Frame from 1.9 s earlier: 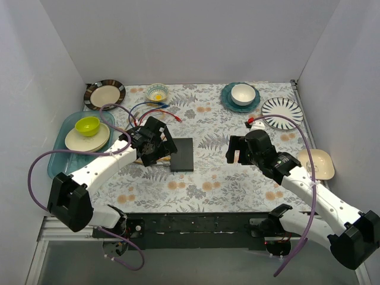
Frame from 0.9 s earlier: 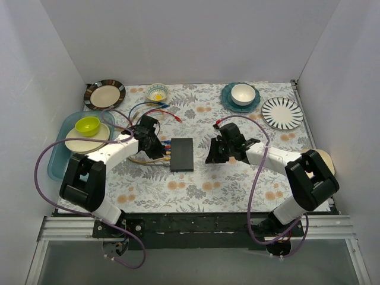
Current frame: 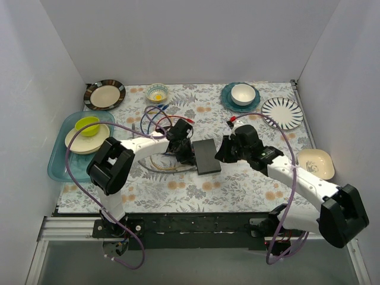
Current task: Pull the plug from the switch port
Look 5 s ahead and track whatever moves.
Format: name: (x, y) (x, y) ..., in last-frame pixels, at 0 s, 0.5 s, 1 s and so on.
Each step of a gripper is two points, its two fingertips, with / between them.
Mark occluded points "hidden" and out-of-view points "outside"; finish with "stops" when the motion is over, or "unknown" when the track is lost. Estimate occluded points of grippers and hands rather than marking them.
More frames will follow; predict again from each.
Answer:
black network switch: (207, 157) (207, 157) (207, 157) (205, 146) (200, 140) (199, 140) (199, 140) (199, 136) (199, 132) stops
red ethernet cable: (168, 130) (168, 134) (168, 134) (171, 161) (172, 174) (172, 175) (172, 175) (172, 171) (171, 163) stops
blue ethernet cable: (158, 132) (160, 141) (160, 141) (167, 165) (170, 179) (171, 180) (171, 180) (171, 177) (169, 171) stops
blue ethernet cable: (162, 129) (163, 135) (163, 135) (165, 175) (177, 193) (180, 195) (180, 195) (179, 192) (174, 184) stops
yellow ethernet cable: (159, 149) (159, 149) (159, 149) (172, 162) (169, 169) (167, 170) (167, 170) (167, 167) (165, 162) stops
yellow ethernet cable: (164, 158) (164, 158) (164, 158) (181, 183) (202, 188) (207, 188) (207, 188) (206, 184) (203, 179) stops
gray ethernet cable: (152, 162) (152, 162) (152, 162) (184, 185) (198, 198) (200, 199) (200, 199) (199, 198) (197, 195) stops
robot's left gripper: (193, 163)/(196, 162) (172, 128)/(177, 125) (175, 144)/(179, 142) (181, 165)/(185, 163) (187, 167)/(193, 165) (179, 151)/(184, 149) (200, 161)/(203, 159) (203, 154)/(207, 152) (194, 142)/(205, 135) (182, 124)/(196, 113) (194, 122)/(199, 117)
robot's right gripper: (215, 157)/(216, 156) (216, 174)/(216, 174) (208, 182)/(208, 182) (215, 168)/(215, 168) (217, 146)/(217, 146) (228, 162)/(228, 162) (231, 169)/(231, 169) (234, 173)/(234, 173) (231, 179)/(248, 179) (223, 163)/(233, 165) (217, 144)/(224, 147)

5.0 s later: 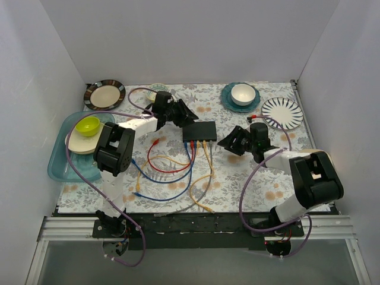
gray ethernet cable: (197, 195) (197, 195) (197, 195) (197, 195) (197, 195) (196, 195) (197, 198) (209, 198) (220, 199) stops
robot's left gripper: (195, 122)/(199, 118) (197, 130)/(199, 128) (197, 130)/(198, 128) (196, 130)/(198, 129) (197, 134)/(198, 133) (205, 140)/(206, 139) (205, 142)/(205, 140) (198, 133)/(199, 132) (190, 131)/(191, 129) (192, 128)/(194, 126) (193, 129)/(194, 127)
robot's right gripper: (218, 143)/(224, 147) (213, 142)/(216, 145) (211, 138)/(213, 141) (210, 140)/(212, 141) (210, 141)/(210, 141) (211, 142)/(211, 142) (210, 149)/(210, 149) (239, 153)/(239, 153) (236, 144)/(249, 152) (202, 143)/(206, 146) (201, 140)/(203, 142)

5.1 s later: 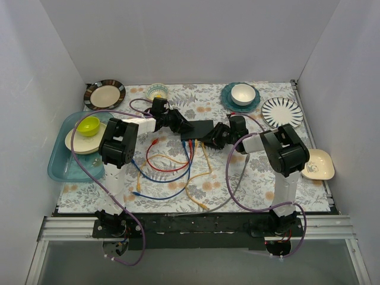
yellow ethernet cable: (199, 176) (199, 176) (199, 176) (199, 178) (202, 182) (210, 180) stops
robot's right gripper: (201, 139)/(203, 142) (202, 138)/(203, 140) (202, 138)/(203, 139) (202, 142)/(202, 143) (220, 151)/(220, 151) (205, 132)/(212, 135) (195, 142)/(199, 144) (194, 138)/(196, 141) (194, 136)/(196, 139) (194, 137)/(195, 138) (195, 145)/(195, 146)

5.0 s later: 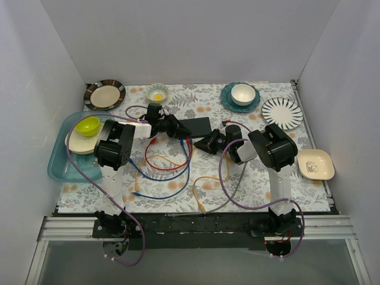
black network switch: (194, 128) (194, 128) (194, 128) (194, 128) (192, 126) (192, 127) (194, 130) (195, 133) (196, 135) (198, 141) (198, 141)
red ethernet cable: (169, 159) (169, 159) (169, 159) (169, 159) (170, 159) (170, 159) (172, 163) (174, 167) (175, 169) (176, 173) (176, 173)
blue ethernet cable: (167, 167) (168, 170) (168, 170) (168, 170) (168, 170) (168, 170) (169, 172) (171, 175) (172, 177) (173, 179) (174, 180)
blue ethernet cable: (172, 180) (173, 180) (173, 180) (173, 180) (175, 180) (175, 180) (176, 184) (177, 188) (178, 190) (178, 194) (178, 195)
yellow ethernet cable: (163, 162) (174, 162) (177, 162) (177, 162) (178, 162) (178, 162) (178, 163) (179, 164) (179, 165) (181, 168) (181, 168)
robot's left gripper: (190, 134)/(191, 132) (189, 133)/(190, 131) (187, 133)/(188, 131) (187, 133)/(188, 131) (186, 133)/(188, 131) (186, 135)/(188, 133) (187, 135)/(188, 133) (191, 143)/(192, 141) (192, 148)/(194, 147) (191, 142)/(192, 140) (190, 144)/(191, 143)
robot's right gripper: (195, 144)/(195, 145) (219, 146)/(220, 146) (196, 133)/(202, 136) (191, 138)/(195, 141) (190, 136)/(191, 138) (191, 138)/(191, 139) (193, 145)/(193, 146) (194, 146)/(194, 147) (195, 148)/(195, 149) (198, 154)/(198, 154) (198, 153)/(200, 156)

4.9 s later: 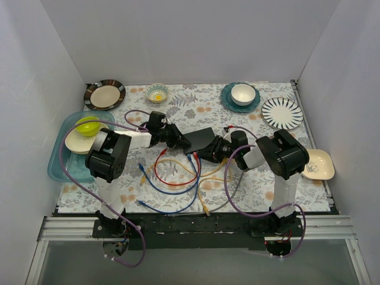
black network switch: (198, 141) (198, 141) (197, 138) (197, 137) (197, 140) (198, 143) (197, 143) (197, 142) (199, 140) (200, 137) (193, 134)
red ethernet cable: (176, 173) (176, 173) (176, 172) (175, 172) (176, 174) (176, 177) (176, 176) (176, 176) (177, 174) (173, 169) (169, 167)
blue ethernet cable: (174, 180) (174, 180) (174, 179) (173, 179) (174, 180) (174, 182) (175, 183) (175, 183) (175, 182) (176, 188) (182, 186)
blue ethernet cable: (178, 195) (178, 195) (178, 193) (178, 192) (178, 195) (178, 199) (179, 200) (179, 199) (179, 198) (175, 192) (171, 187)
robot's left gripper: (190, 145)/(191, 143) (190, 142)/(192, 141) (190, 142)/(192, 141) (191, 144)/(192, 143) (195, 156)/(196, 154) (193, 147)/(194, 146) (191, 154)/(193, 153) (189, 158)/(191, 157) (193, 156)/(194, 155) (191, 151)/(192, 151) (183, 148)/(188, 144)
robot's right gripper: (198, 153)/(200, 156) (198, 152)/(199, 154) (197, 148)/(198, 150) (196, 148)/(196, 149) (196, 149)/(196, 149) (198, 156)/(198, 156) (197, 155)/(197, 155) (196, 155)/(196, 155) (198, 154)/(199, 154) (202, 164)/(202, 164) (222, 161)/(228, 162)

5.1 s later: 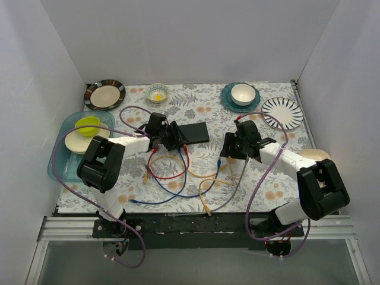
black network switch: (191, 134) (191, 134) (192, 134) (198, 138) (205, 144) stops
blue ethernet cable: (170, 186) (170, 186) (170, 186) (168, 185) (162, 182) (161, 182) (161, 182) (161, 182) (162, 182) (163, 183) (164, 191)
yellow ethernet cable: (183, 166) (183, 166) (183, 166) (181, 167) (176, 170) (176, 170) (176, 170) (176, 170) (176, 170) (176, 170) (173, 172)
robot's left gripper: (182, 146)/(189, 141) (180, 141)/(185, 136) (173, 152)/(174, 151) (181, 149)/(183, 147) (176, 143)/(180, 139) (182, 148)/(185, 144) (183, 152)/(186, 149) (187, 153)/(190, 149) (188, 152)/(190, 150) (189, 152)/(190, 151) (187, 158)/(188, 157)
robot's right gripper: (220, 154)/(230, 155) (207, 123)/(207, 123) (200, 119)/(200, 119) (204, 129)/(204, 129) (206, 119)/(206, 119) (198, 143)/(198, 143) stops

